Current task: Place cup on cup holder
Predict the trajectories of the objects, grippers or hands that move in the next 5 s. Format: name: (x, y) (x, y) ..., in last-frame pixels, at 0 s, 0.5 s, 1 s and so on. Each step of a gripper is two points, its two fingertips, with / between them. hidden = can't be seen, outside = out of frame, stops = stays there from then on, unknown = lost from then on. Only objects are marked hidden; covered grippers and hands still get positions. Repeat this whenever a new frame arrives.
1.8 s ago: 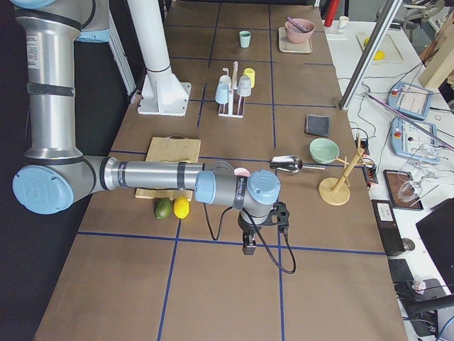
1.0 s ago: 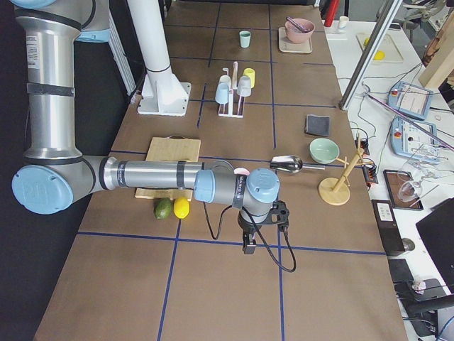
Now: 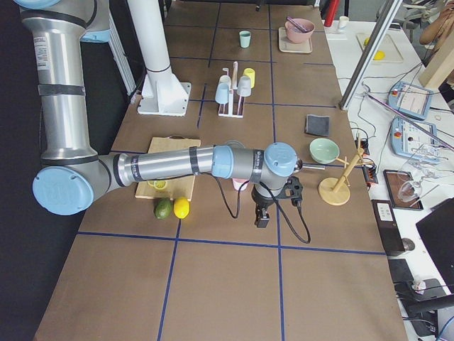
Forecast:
robot's left gripper: (263, 4)/(257, 10) (258, 24)/(252, 29) (260, 32)/(255, 38) (259, 34)/(255, 40) (255, 36)/(251, 42) (251, 34)/(248, 41) (246, 36)/(243, 43) (244, 35)/(241, 43) (242, 36)/(239, 43) (241, 37)/(238, 42) (246, 33)/(244, 38)
robot's right gripper: (256, 200)/(258, 224) (267, 176)/(269, 197) (267, 171)/(268, 189) (260, 170)/(260, 187) (253, 172)/(252, 189) (248, 174)/(246, 190) (246, 175)/(244, 192) (245, 175)/(244, 192) (242, 176)/(240, 193) (240, 175)/(238, 192) (238, 177)/(236, 189)

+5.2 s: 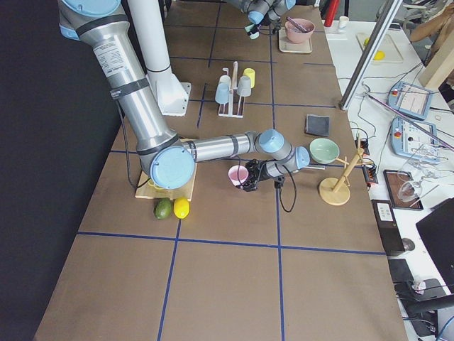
pink cup: (239, 176) (250, 161) (258, 150) (265, 143) (273, 132) (279, 121) (279, 106) (280, 91) (275, 83) (266, 77) (258, 72)
mint green cup: (253, 32) (260, 28) (266, 27) (273, 28) (263, 33) (250, 40) (239, 45) (228, 51) (224, 56) (225, 60) (225, 63)
robot's left gripper: (250, 31)/(247, 35) (259, 27)/(254, 31) (266, 27)/(259, 30) (275, 31)/(267, 34) (269, 39)/(259, 40) (256, 45)/(245, 45) (239, 53)/(227, 54) (231, 57)/(219, 58) (232, 60)/(220, 62) (231, 65)/(220, 67) (232, 67)/(220, 69)
robot's right gripper: (238, 174)/(237, 187) (250, 161)/(250, 174) (258, 147)/(260, 160) (265, 138)/(271, 151) (272, 126)/(281, 137) (277, 111)/(289, 119) (281, 93)/(294, 100) (275, 71)/(287, 78) (265, 56)/(277, 63) (258, 60)/(270, 65) (248, 65)/(259, 68)

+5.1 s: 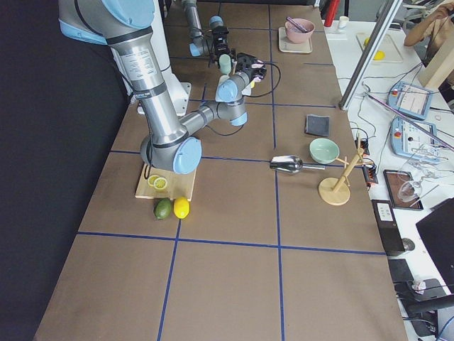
pink cup: (257, 71) (251, 79) (246, 87) (245, 91) (243, 95) hidden (243, 95) stops
mint green cup: (225, 64) (225, 69) (225, 75) stops
robot's left gripper: (232, 67)/(220, 69) (234, 63)/(218, 65) (234, 57)/(218, 60) (246, 39)/(230, 44) (263, 23)/(248, 30) (268, 18)/(256, 26) (264, 22)/(254, 32) (260, 22)/(252, 30) (258, 13)/(254, 20) (258, 4)/(256, 10) outside
robot's right gripper: (246, 65)/(258, 69) (243, 70)/(255, 74) (242, 72)/(254, 76) (239, 73)/(250, 76) (236, 74)/(252, 79) (250, 71)/(267, 75) (264, 71)/(281, 76) (271, 80)/(287, 86) (277, 95)/(291, 105) (277, 110)/(289, 121) (272, 121)/(283, 134)

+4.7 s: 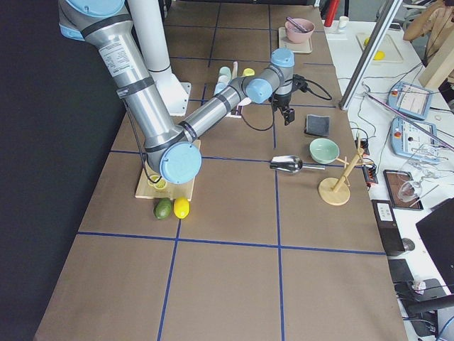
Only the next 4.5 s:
robot's left gripper: outside/(254, 5) outside outside outside outside stops
robot's right gripper: (276, 112)/(287, 124) (272, 128)/(281, 143) (265, 163)/(269, 181) (253, 190)/(252, 212) (237, 210)/(233, 234) (226, 218)/(225, 244) (232, 217)/(231, 243) stops

